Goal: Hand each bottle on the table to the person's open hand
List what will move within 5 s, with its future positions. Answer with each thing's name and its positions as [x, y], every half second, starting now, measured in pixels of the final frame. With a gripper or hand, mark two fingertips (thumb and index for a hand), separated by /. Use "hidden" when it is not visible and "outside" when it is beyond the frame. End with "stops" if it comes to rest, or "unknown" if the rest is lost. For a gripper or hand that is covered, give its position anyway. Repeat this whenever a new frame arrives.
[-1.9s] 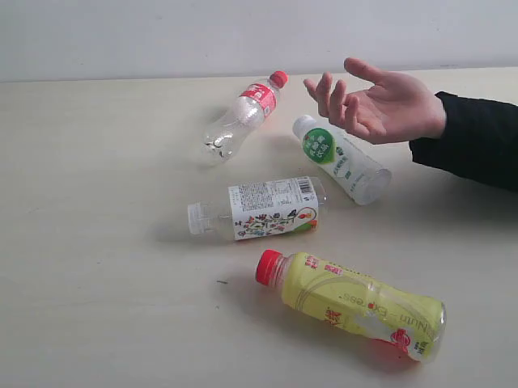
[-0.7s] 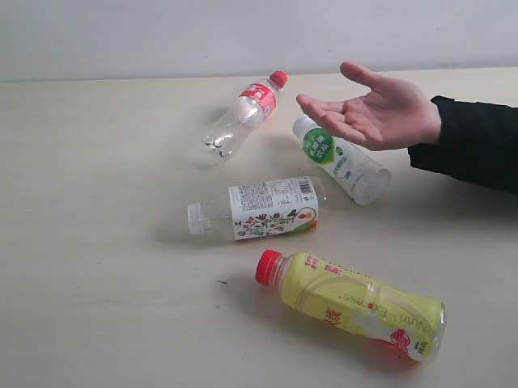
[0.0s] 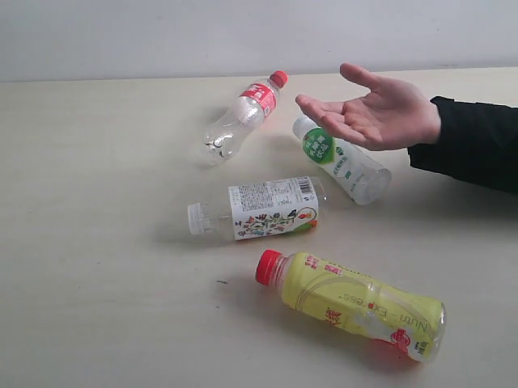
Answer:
yellow bottle with red cap: [356, 304] [356, 304] [356, 304] [356, 304] [356, 304] [356, 304] [364, 317] [381, 317] [418, 177] [426, 104] [405, 116]
person's hand: [343, 69]/[299, 99] [343, 67]/[300, 97] [343, 66]/[297, 99] [344, 66]/[296, 100] [345, 65]/[297, 100] [350, 61]/[300, 92] [351, 59]/[302, 86] [349, 61]/[303, 85] [347, 68]/[303, 92] [351, 77]/[306, 107] [362, 93]/[313, 117]
robot's right gripper: outside outside [470, 284]/[484, 250] [372, 317]/[384, 247] [353, 331]/[364, 267] [350, 343]/[360, 283] [352, 347]/[361, 294] [367, 386]/[380, 337] [384, 255]/[421, 218] [396, 89]/[452, 82] [363, 140]/[411, 134]

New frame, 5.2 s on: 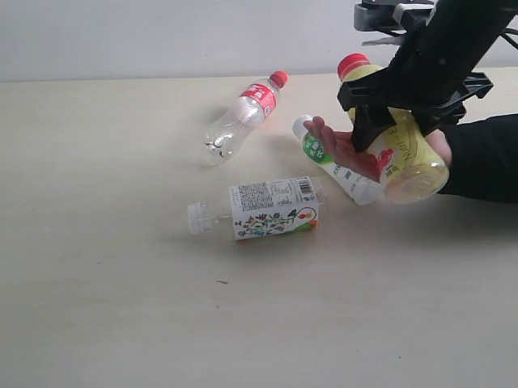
yellow bottle with red cap: [394, 133] [389, 132] [385, 132] [378, 136] [376, 135] [375, 136] [390, 125] [436, 87] hidden hidden hidden
person's hand: [368, 101]/[316, 120] [367, 100]/[314, 113] [367, 99]/[313, 111] [369, 102]/[311, 111] [371, 105]/[311, 111] [371, 105]/[324, 103] [384, 92]/[345, 88] [429, 44]/[400, 39] outside outside outside
robot's right gripper: [357, 150]/[403, 144] [353, 148]/[399, 142] [348, 144]/[400, 138] [344, 134]/[398, 128] [371, 73]/[416, 67] [477, 102]/[478, 102] [472, 89]/[473, 89] [464, 65]/[465, 65] [511, 37]/[512, 36] outside outside

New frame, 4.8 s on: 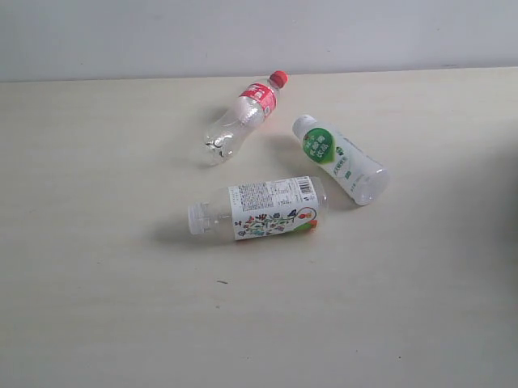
person's hand: outside outside [506, 4]/[450, 11] [354, 54]/[292, 99] [342, 70]/[288, 109] [338, 74]/[294, 107] [339, 73]/[298, 102] [341, 70]/[297, 102] [343, 68]/[297, 107] [344, 68]/[294, 108] [344, 70]/[291, 108]
robot's right gripper: outside outside outside outside outside [516, 113]/[516, 112] [377, 86]/[378, 85] [251, 183]/[262, 158] [225, 184]/[237, 147] [238, 223]/[235, 173] [254, 231]/[249, 180]

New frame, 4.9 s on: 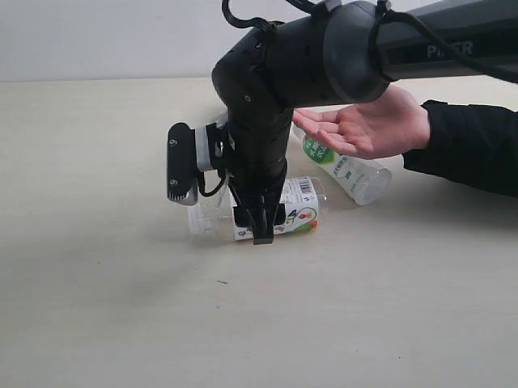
clear bottle with floral label: [261, 209] [261, 211] [261, 214] [261, 218] [285, 204] [345, 164] [404, 124] [418, 117] [402, 130] [385, 144] hidden
person's hand: [344, 70]/[291, 108] [344, 71]/[291, 109] [344, 72]/[292, 110] [344, 74]/[293, 111] [347, 75]/[296, 110] [354, 78]/[303, 107] [361, 80]/[310, 103] [368, 85]/[314, 103] [374, 93]/[317, 105] [380, 101]/[320, 108] outside
robot's right gripper: [254, 231]/[249, 179] [256, 241]/[249, 190] [251, 241]/[248, 190] [253, 247]/[252, 202] [234, 244]/[241, 196] [206, 142]/[250, 98] [400, 89]/[455, 71] [353, 114]/[402, 103] [345, 137]/[393, 128] [340, 134]/[398, 124] [350, 93]/[410, 82]

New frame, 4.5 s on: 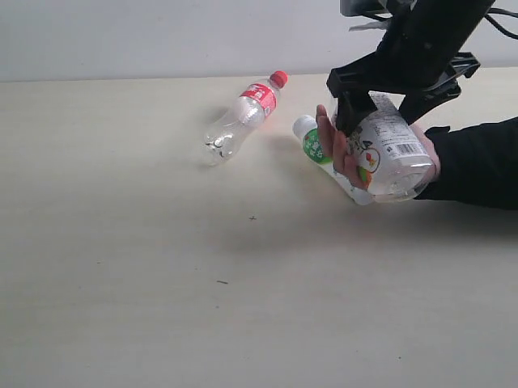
person's hand: [380, 101]/[320, 108] outside outside outside outside outside outside outside outside [356, 80]/[297, 120] [358, 105]/[293, 158]
robot's right gripper: [340, 134]/[398, 124] [350, 93]/[410, 82] [477, 76]/[490, 70] outside outside outside outside outside outside outside outside

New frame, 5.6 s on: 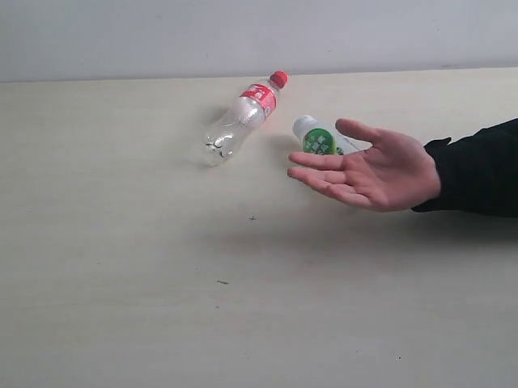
white bottle with green label: [342, 160] [342, 160] [342, 160] [342, 160] [342, 160] [342, 160] [342, 160] [342, 160] [340, 157] [330, 118] [328, 19]
person's hand: [339, 124]/[291, 157] [338, 132]/[299, 154] [342, 128]/[305, 152] [343, 129]/[308, 152] [343, 133]/[309, 158] [345, 136]/[314, 164] [346, 137]/[315, 166] [346, 139]/[316, 167] [346, 140]/[316, 170] [344, 142]/[315, 173] [342, 143]/[310, 171]
robot's right gripper: outside outside outside outside outside [329, 84]/[356, 64] [323, 124]/[355, 99] [309, 141]/[342, 119] [309, 170]/[341, 148] [294, 130]/[324, 113] outside

